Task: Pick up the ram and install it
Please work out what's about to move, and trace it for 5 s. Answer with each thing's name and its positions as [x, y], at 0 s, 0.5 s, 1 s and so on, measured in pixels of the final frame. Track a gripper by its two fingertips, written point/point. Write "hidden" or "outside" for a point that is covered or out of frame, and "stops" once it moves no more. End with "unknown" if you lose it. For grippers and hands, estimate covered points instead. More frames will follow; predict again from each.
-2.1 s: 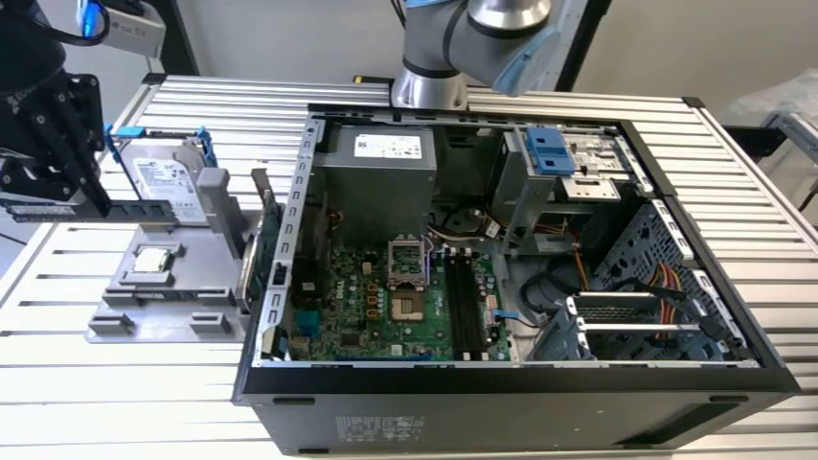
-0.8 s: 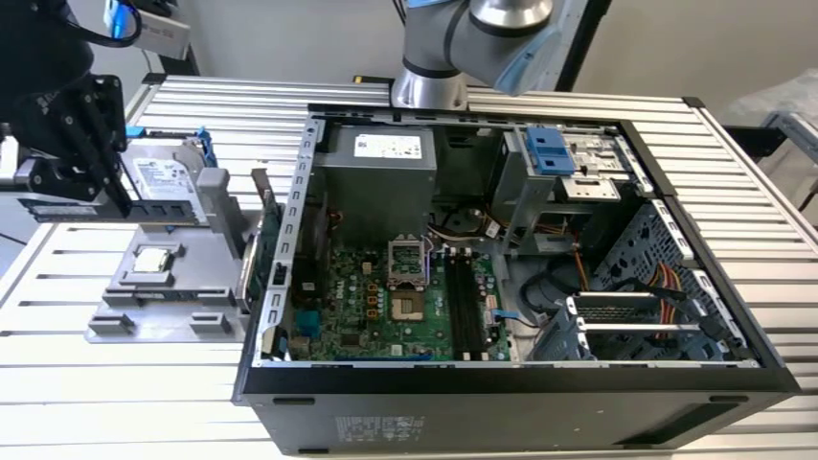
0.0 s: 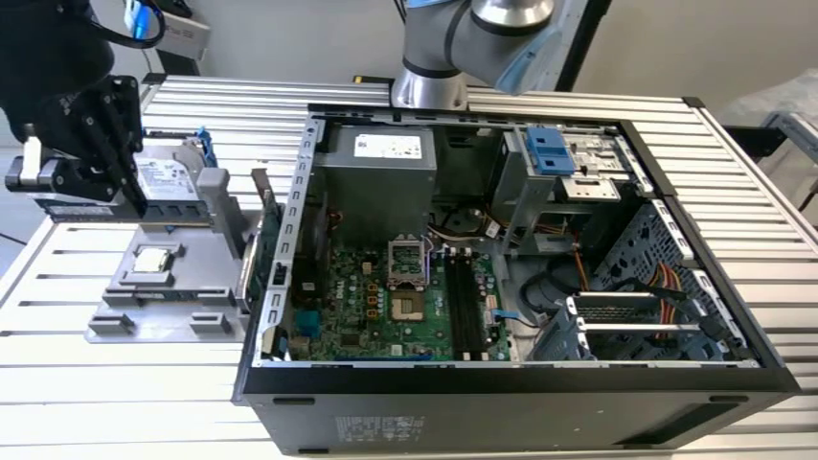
dark blue RAM stick: [125, 211] [138, 211] [150, 212] [160, 212] [168, 212] [175, 212] [183, 212] [190, 212] [199, 212] [209, 212] [219, 212]
gripper: [135, 211]/[135, 211] [148, 212]/[148, 212] [161, 212]/[161, 212] [168, 212]/[168, 212] [176, 212]/[176, 212] [183, 212]/[183, 212] [191, 212]/[191, 212] [200, 212]/[200, 212] [209, 212]/[209, 212] [219, 212]/[219, 212] [229, 213]/[229, 213]

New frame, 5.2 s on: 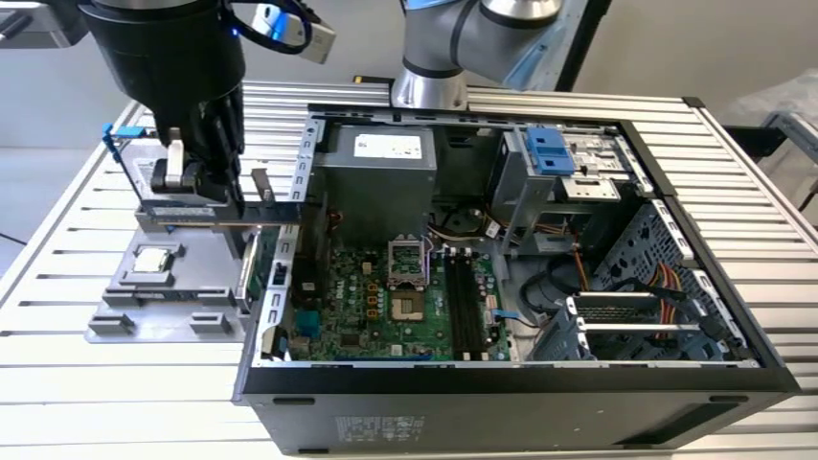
dark blue RAM stick: [224, 212] [233, 212] [243, 213] [253, 213] [264, 213] [275, 213] [287, 213] [292, 213] [297, 213] [301, 213] [305, 213]
gripper: [233, 213]/[233, 213] [244, 213]/[244, 213] [254, 213]/[254, 213] [264, 213]/[264, 213] [275, 213]/[275, 213] [287, 213]/[287, 213] [297, 213]/[297, 213] [304, 213]/[304, 213] [309, 213]/[309, 213] stops

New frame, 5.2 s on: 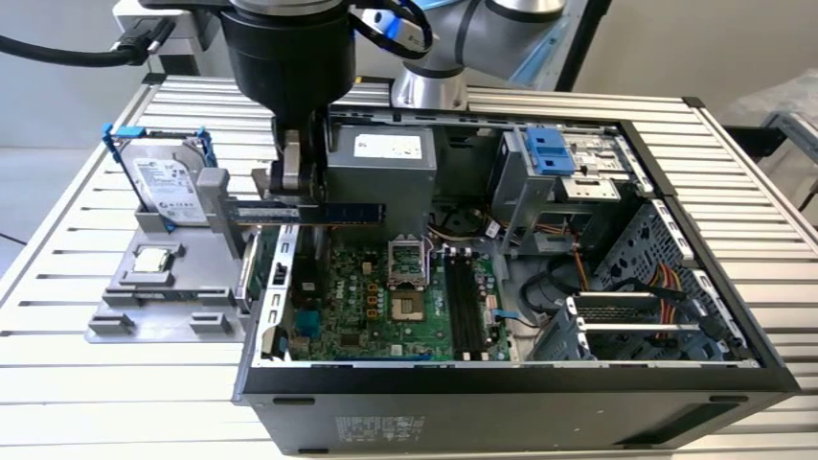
dark blue RAM stick: [307, 213] [312, 213] [317, 213] [323, 213] [330, 213] [340, 213] [351, 213] [359, 213] [368, 213] [376, 213] [384, 213]
gripper: [315, 213]/[315, 213] [320, 214]/[320, 214] [326, 214]/[326, 214] [332, 214]/[332, 214] [338, 214]/[338, 214] [347, 214]/[347, 214] [359, 214]/[359, 214] [369, 214]/[369, 214] [376, 214]/[376, 214] [384, 214]/[384, 214] [391, 214]/[391, 214]

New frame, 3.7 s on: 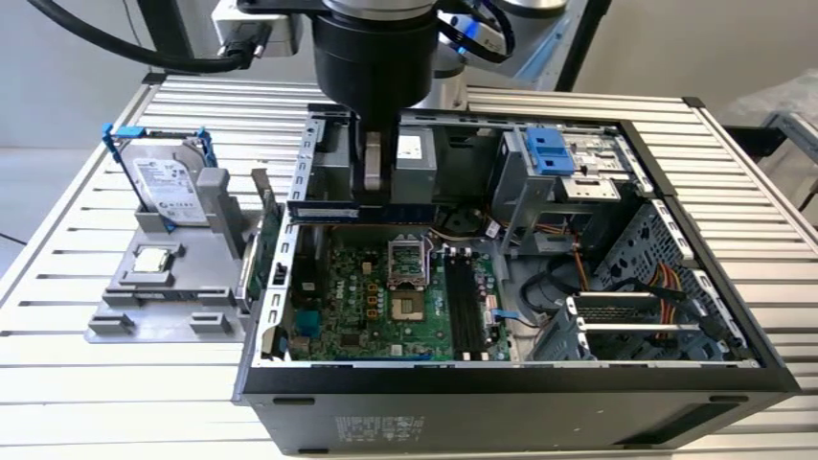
dark blue RAM stick: [363, 213] [371, 213] [379, 213] [387, 213] [395, 213] [402, 213] [410, 213] [417, 213] [425, 213] [431, 213] [438, 213]
gripper: [372, 214]/[372, 214] [380, 214]/[380, 214] [386, 214]/[386, 214] [394, 214]/[394, 214] [401, 214]/[401, 214] [409, 215]/[409, 215] [416, 215]/[416, 215] [423, 215]/[423, 215] [431, 215]/[431, 215] [437, 215]/[437, 215] [444, 215]/[444, 215]

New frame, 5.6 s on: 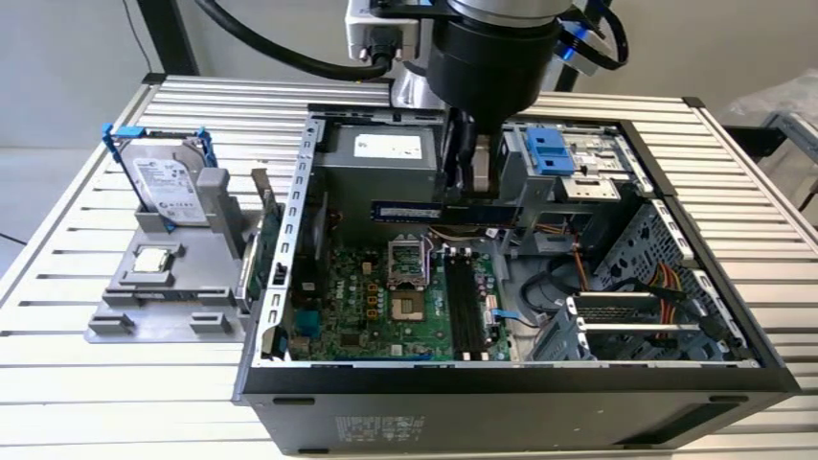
dark blue RAM stick: [446, 213] [452, 214] [459, 215] [465, 215] [473, 215] [480, 215] [486, 215] [493, 215] [500, 215] [505, 215] [508, 215]
gripper: [451, 215]/[451, 215] [456, 215]/[456, 215] [462, 215]/[462, 215] [468, 215]/[468, 215] [475, 215]/[475, 215] [481, 215]/[481, 215] [488, 215]/[488, 215] [494, 215]/[494, 215] [501, 215]/[501, 215] [506, 214]/[506, 214] [508, 214]/[508, 214]

